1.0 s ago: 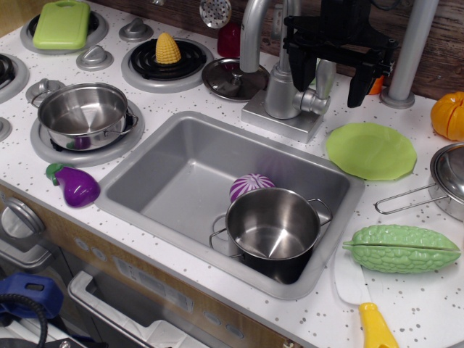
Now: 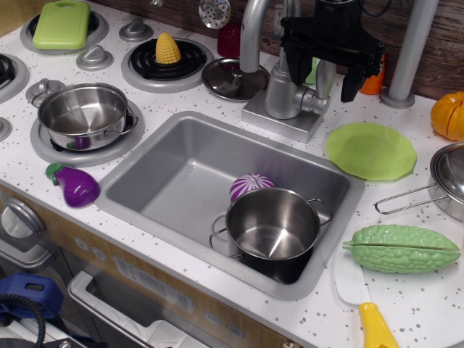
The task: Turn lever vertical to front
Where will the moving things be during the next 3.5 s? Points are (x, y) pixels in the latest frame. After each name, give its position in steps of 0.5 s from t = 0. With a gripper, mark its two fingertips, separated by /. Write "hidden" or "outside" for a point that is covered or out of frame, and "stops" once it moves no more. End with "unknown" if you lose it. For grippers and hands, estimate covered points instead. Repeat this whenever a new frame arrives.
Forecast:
silver faucet lever: (323, 87) (323, 87) (323, 87) (321, 89) (315, 96) (312, 106) hidden (312, 115)
black robot gripper: (299, 86)/(346, 102) (307, 69)/(353, 85) (314, 69)/(348, 80) (311, 78)/(332, 84) (299, 105)/(319, 110) (300, 121)/(313, 124) (310, 141)/(324, 144) (298, 127)/(339, 135)

